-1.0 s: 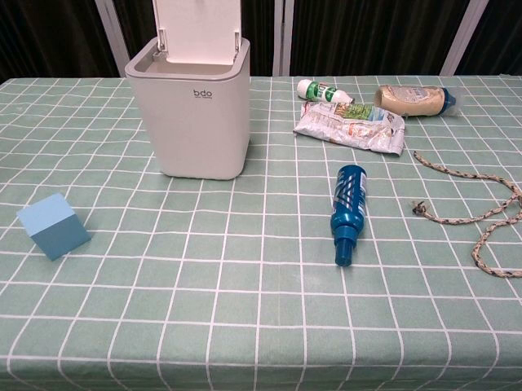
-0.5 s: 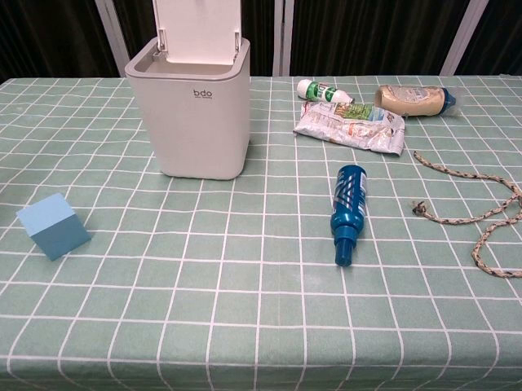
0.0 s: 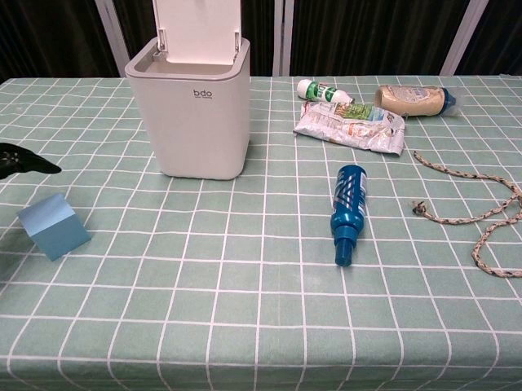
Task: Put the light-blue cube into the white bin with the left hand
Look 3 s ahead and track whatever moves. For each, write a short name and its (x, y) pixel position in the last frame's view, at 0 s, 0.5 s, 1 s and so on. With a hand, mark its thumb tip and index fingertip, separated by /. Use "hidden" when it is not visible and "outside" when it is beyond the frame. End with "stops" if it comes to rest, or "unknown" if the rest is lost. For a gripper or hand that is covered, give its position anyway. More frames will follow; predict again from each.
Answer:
light-blue cube: (54, 226) (52, 228) (37, 195) (6, 107) (102, 18) (185, 60) hidden
black five-fingered robot hand: (0, 257)/(60, 170) (20, 260)/(76, 193) (34, 248)/(70, 209) outside (112, 2)/(148, 0) (158, 30)/(190, 0) outside

